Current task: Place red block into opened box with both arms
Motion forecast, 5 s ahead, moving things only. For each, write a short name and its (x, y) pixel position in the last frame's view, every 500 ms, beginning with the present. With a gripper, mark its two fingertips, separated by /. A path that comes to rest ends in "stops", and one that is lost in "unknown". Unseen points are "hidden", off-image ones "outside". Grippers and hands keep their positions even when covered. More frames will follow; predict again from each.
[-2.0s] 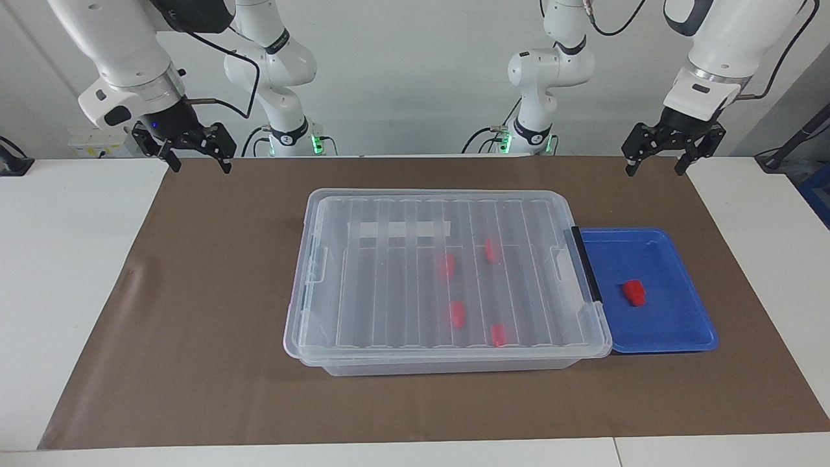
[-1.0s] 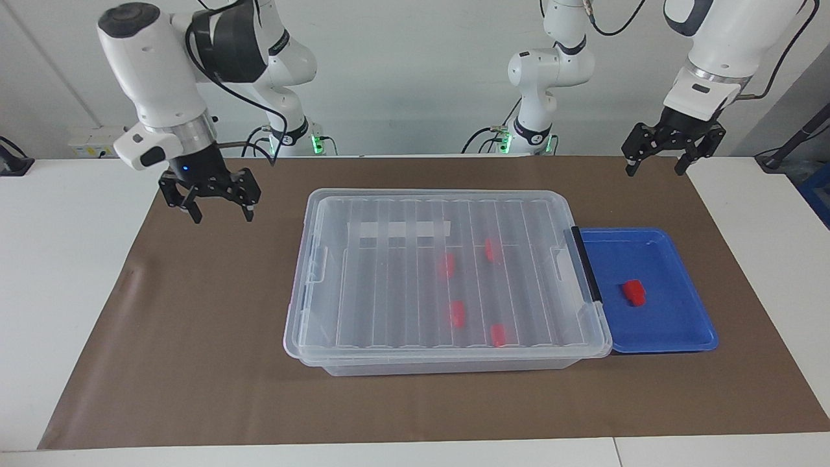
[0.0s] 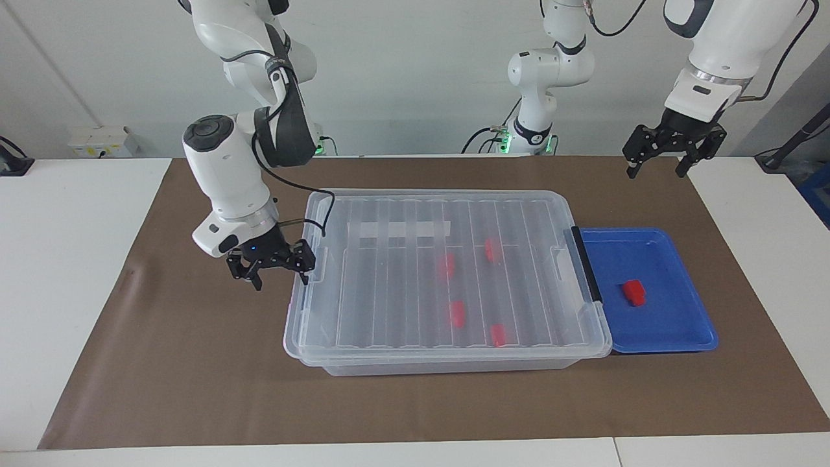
clear plastic lid: (442, 270) (435, 270) (413, 270) (382, 270) (363, 270) (348, 270) (339, 270) stops
red block: (633, 292) (633, 292) (633, 292) (633, 292) (633, 292) (633, 292) (633, 292) (633, 292) (635, 293) (638, 294) (658, 278)
robot's left gripper: (635, 175)/(680, 173) (634, 178)/(679, 177) (633, 189)/(677, 187) (637, 206)/(680, 203) (634, 231)/(673, 228) (626, 265)/(662, 260) (621, 282)/(654, 277) (619, 292)/(652, 286) (627, 293)/(641, 291) (630, 294)/(642, 292) (648, 277)/(661, 275)
robot's right gripper: (261, 288)/(304, 283) (247, 288)/(291, 285) (224, 287)/(269, 285) (196, 284)/(243, 281) (179, 283)/(226, 277) (164, 282)/(212, 274) (153, 282)/(201, 273) (152, 271)/(202, 263) (152, 208)/(201, 211) (170, 179)/(214, 187) (193, 178)/(238, 185)

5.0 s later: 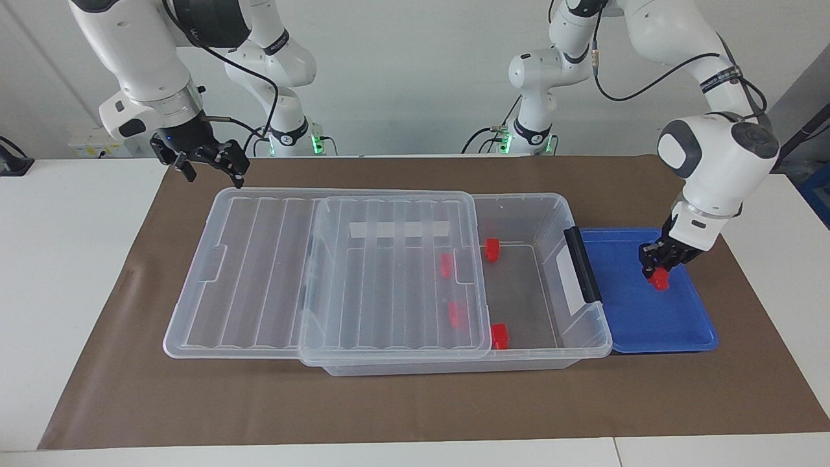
red block: (659, 278) (614, 262) (568, 265) (534, 274) (519, 295) (516, 302) stops
robot's left gripper: (649, 275)/(662, 273) (616, 254)/(629, 251) (560, 259)/(573, 255) (524, 273)/(537, 270) (510, 296)/(522, 294) (508, 300)/(520, 298) (505, 303)/(521, 300) (505, 299)/(538, 291) (527, 271)/(561, 258) (588, 251)/(624, 239) (634, 225)/(677, 221)
robot's right gripper: (194, 178)/(238, 185) (177, 179)/(223, 184) (177, 179)/(222, 184) (177, 179)/(222, 184) (177, 179)/(222, 184) (177, 179)/(222, 184) (179, 180)/(222, 184) (196, 187)/(203, 187) (186, 192)/(186, 192) (152, 233)/(153, 233) (160, 288)/(160, 288)

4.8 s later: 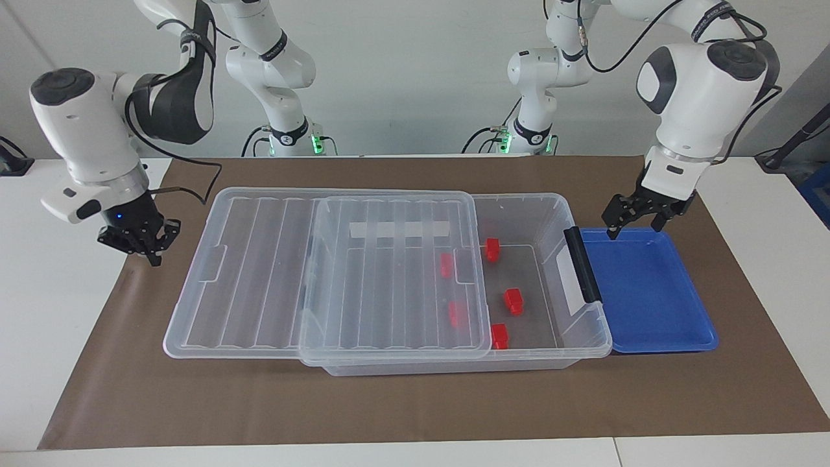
clear plastic lid: (336, 270) (336, 270) (344, 270) (360, 270) (393, 270) (420, 270) (430, 270) (438, 270) stops
robot's left gripper: (620, 233)/(662, 226) (636, 214)/(680, 210) (635, 202)/(679, 198) (629, 198)/(672, 195) stops
robot's right gripper: (156, 267)/(157, 267) (167, 291)/(168, 291) (187, 293)/(188, 293) (217, 294)/(217, 294) (249, 292)/(250, 292) (274, 289)/(274, 289) (285, 286)/(285, 286) (290, 285)/(290, 285) (294, 283)/(295, 283) (259, 271)/(261, 270) (191, 216)/(231, 215)

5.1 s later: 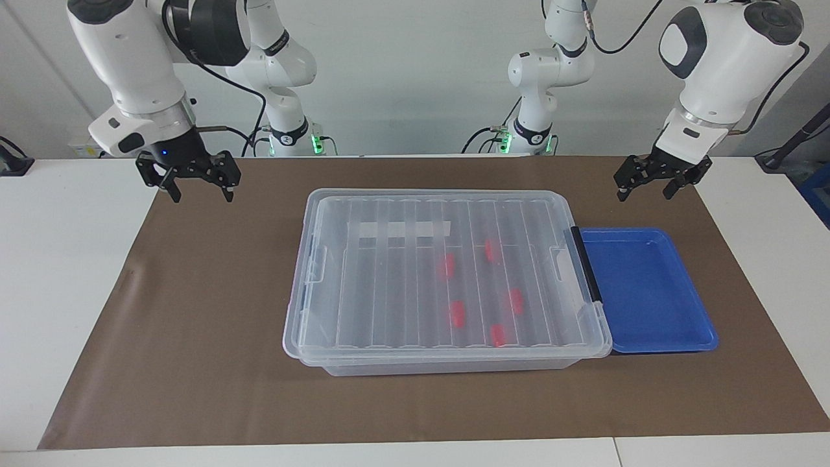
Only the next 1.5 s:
robot's right gripper: (183, 203)/(229, 202) (177, 177)/(222, 178) (188, 181)/(235, 181) (191, 181)/(238, 182)

